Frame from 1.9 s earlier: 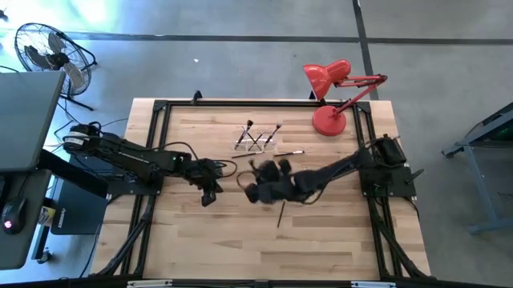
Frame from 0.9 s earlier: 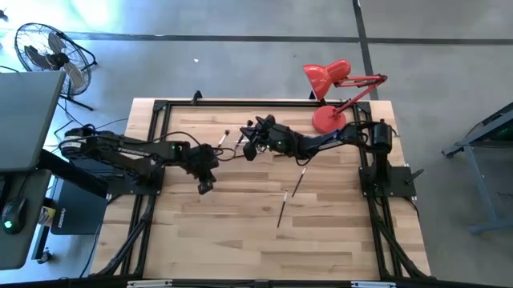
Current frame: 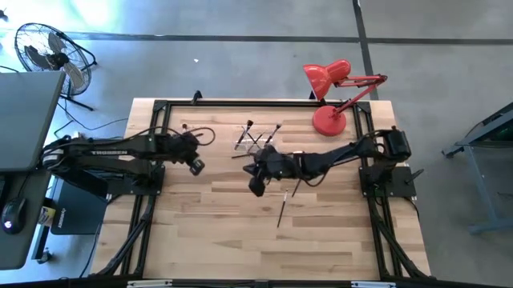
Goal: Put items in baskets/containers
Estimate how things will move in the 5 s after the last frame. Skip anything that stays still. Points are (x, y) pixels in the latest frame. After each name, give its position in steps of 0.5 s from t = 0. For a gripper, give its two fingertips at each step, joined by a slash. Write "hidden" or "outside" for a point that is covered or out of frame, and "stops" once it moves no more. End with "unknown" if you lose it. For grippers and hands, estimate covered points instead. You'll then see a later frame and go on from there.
large makeup brush: (185, 139) (184, 137) (186, 137) (186, 137) (189, 139) (203, 147) (214, 151) (221, 146) (230, 138) (239, 131) (242, 131)
robot's left gripper: (199, 155)/(199, 155) (181, 141)/(186, 143) (183, 135)/(191, 137) (182, 139)/(190, 140) (188, 140)/(189, 140) (195, 147)/(197, 148) (221, 152)/(222, 153) (222, 145)/(223, 145) (232, 127)/(233, 128) (241, 128)/(242, 129) (245, 126)/(246, 127)
robot's right gripper: (244, 168)/(244, 168) (247, 177)/(247, 177) (250, 186)/(250, 186) (251, 190)/(251, 190) (251, 191)/(251, 191) (262, 201)/(262, 201) (286, 215)/(286, 215) (298, 210)/(298, 210) (298, 207)/(298, 207) stops

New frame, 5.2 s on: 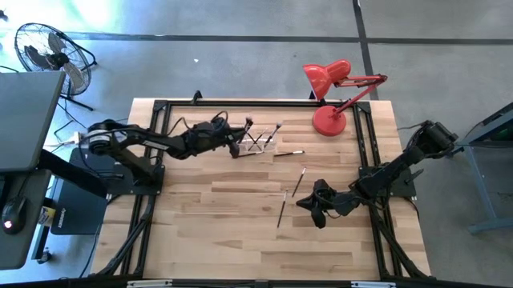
robot's left gripper: (246, 129)/(247, 130) (246, 130)/(247, 131) (245, 129)/(248, 132) (245, 124)/(248, 128) (245, 124)/(248, 128) (247, 151)/(249, 156) (241, 158)/(243, 163) (238, 168)/(240, 173) (234, 171)/(235, 176) (238, 173)/(239, 178) (251, 186)/(251, 191)
robot's right gripper: (297, 204)/(297, 204) (297, 204)/(297, 204) (296, 202)/(296, 202) (296, 202)/(296, 202) (296, 197)/(296, 197) (294, 189)/(294, 189) (302, 178)/(302, 178) (299, 180)/(300, 180) (297, 183)/(303, 183) (295, 189)/(296, 188) (288, 189)/(288, 188)

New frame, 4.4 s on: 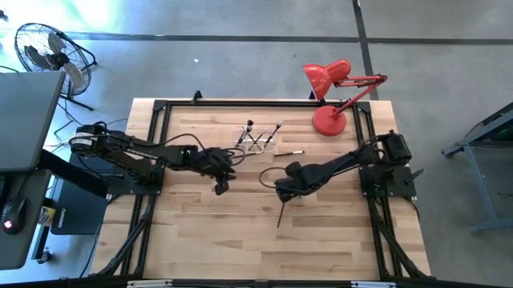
robot's left gripper: (235, 173)/(237, 178) (248, 182)/(248, 188) (260, 185)/(260, 190) (265, 188)/(266, 188) (261, 188)/(261, 188) (260, 187)/(260, 188) (260, 188)/(260, 188) (259, 190)/(259, 191) (259, 184)/(259, 192) (258, 184)/(259, 192) (254, 186)/(255, 193)
robot's right gripper: (296, 189)/(299, 187) (289, 189)/(290, 189) (283, 191)/(283, 190) (281, 193)/(281, 192) (278, 194)/(278, 193) (277, 192)/(277, 192) (277, 192)/(277, 191) (277, 192)/(277, 192) (277, 193)/(277, 192) (274, 189)/(274, 189) (273, 188)/(273, 188)

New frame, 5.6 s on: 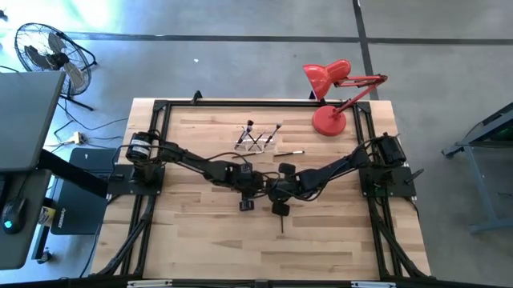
slim black makeup brush: (267, 189) (271, 188) (276, 189) (278, 190) (279, 192) hidden hidden (279, 156) stops
robot's left gripper: (252, 192)/(252, 193) (253, 194)/(253, 194) (258, 192)/(258, 192) (262, 191)/(262, 191) (263, 192)/(263, 192) (261, 185)/(261, 185) (253, 186)/(253, 186) (254, 191)/(254, 191) (260, 190)/(260, 190) stops
robot's right gripper: (273, 190)/(273, 190) (282, 184)/(284, 179) (286, 181)/(288, 174) (287, 184)/(289, 178) (276, 195)/(277, 189) (279, 194)/(280, 188) (297, 180)/(297, 180) (302, 178)/(304, 175) (299, 173)/(301, 167) (297, 159)/(299, 153) (294, 165)/(295, 158)

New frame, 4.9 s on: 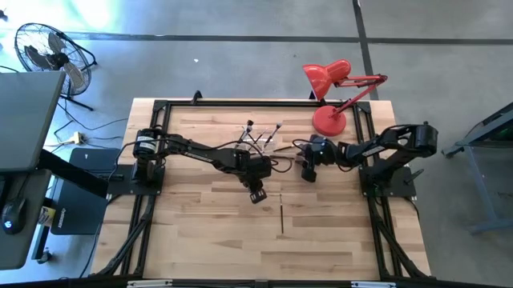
slim black makeup brush: (279, 157) (279, 157) (279, 157) (279, 157) (278, 157) (276, 160) (273, 174) (269, 189) stops
robot's left gripper: (262, 190)/(262, 190) (262, 190)/(262, 190) (261, 192)/(261, 192) (260, 193)/(260, 193) (260, 192)/(260, 192) (260, 192)/(260, 192) (259, 192)/(259, 192) (249, 193)/(249, 193) (246, 191)/(246, 191) (251, 189)/(251, 189) (253, 188)/(253, 193)
robot's right gripper: (295, 163)/(296, 156) (291, 164)/(292, 159) (288, 173)/(289, 170) (290, 168)/(292, 163) (289, 160)/(292, 152) (283, 167)/(284, 161) (283, 178)/(283, 178) (282, 194)/(282, 194) (282, 198)/(282, 198) stops

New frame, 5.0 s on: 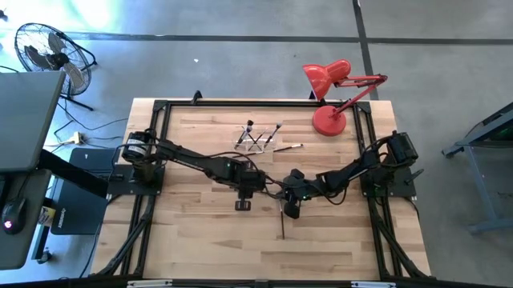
robot's left gripper: (253, 188)/(253, 193) (255, 184)/(254, 191) (253, 183)/(253, 189) (254, 191)/(253, 197) (249, 194)/(249, 195) (249, 194)/(249, 194) (252, 191)/(252, 191) (252, 194)/(252, 194) (251, 200)/(251, 200) (257, 199)/(257, 199) (255, 195)/(255, 195)
robot's right gripper: (281, 198)/(281, 198) (281, 198)/(281, 198) (281, 199)/(281, 198) (281, 201)/(281, 200) (281, 201)/(281, 200) (284, 196)/(285, 192) (283, 186)/(285, 180) (278, 196)/(279, 189) (278, 195)/(279, 189) (274, 198)/(275, 191) (269, 201)/(270, 194)

